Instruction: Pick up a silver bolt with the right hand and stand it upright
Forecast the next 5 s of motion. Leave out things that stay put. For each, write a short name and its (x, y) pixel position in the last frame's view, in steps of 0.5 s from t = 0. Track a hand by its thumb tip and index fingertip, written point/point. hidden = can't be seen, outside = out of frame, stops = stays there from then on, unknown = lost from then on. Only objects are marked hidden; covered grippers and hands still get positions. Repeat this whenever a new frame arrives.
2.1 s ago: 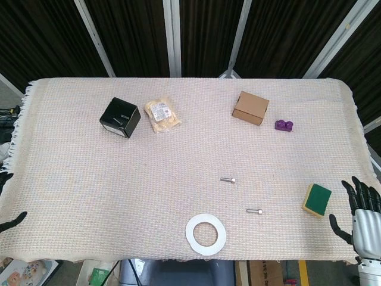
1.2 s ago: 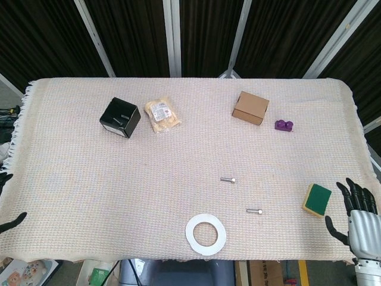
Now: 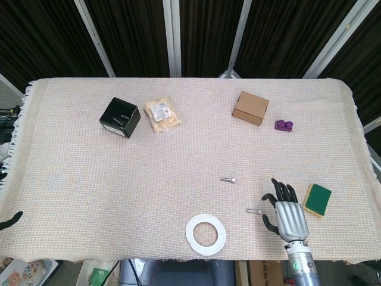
right robot hand: (264, 216)/(263, 199) (262, 217)/(261, 203) (256, 217)/(255, 206) (251, 216)/(250, 207) (249, 215)/(249, 209) (249, 214)/(249, 209) (249, 213)/(249, 208) (250, 210)/(250, 205) (253, 208)/(253, 203) (253, 206)/(253, 197) (250, 204)/(250, 182)

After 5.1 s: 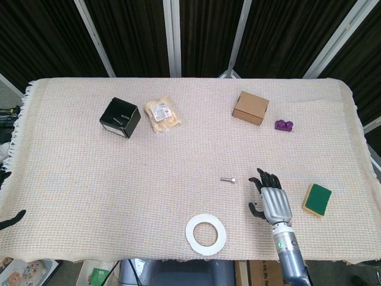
right robot hand: (250, 204)/(249, 179) (234, 194)/(233, 172) (225, 188)/(225, 169) (225, 187)/(226, 171) (224, 186)/(225, 173) (223, 184)/(224, 176) (223, 184)/(224, 178) (223, 184)/(223, 179) (220, 183)/(221, 177) (219, 181)/(220, 176) (217, 180)/(218, 174)

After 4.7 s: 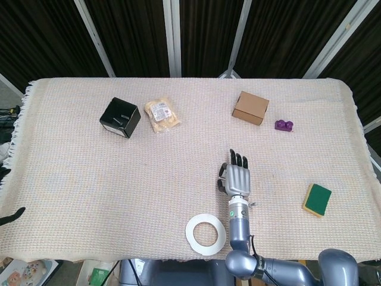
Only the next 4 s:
silver bolt: (224, 179) (219, 177) (216, 175) stops
right robot hand: (219, 181)/(220, 175) (215, 179)/(217, 174) (214, 177)/(216, 172) (214, 177)/(215, 173) (215, 178)/(217, 171) (217, 179)/(218, 162) (257, 183)/(262, 159) (289, 200)/(295, 166) (301, 217)/(307, 176)

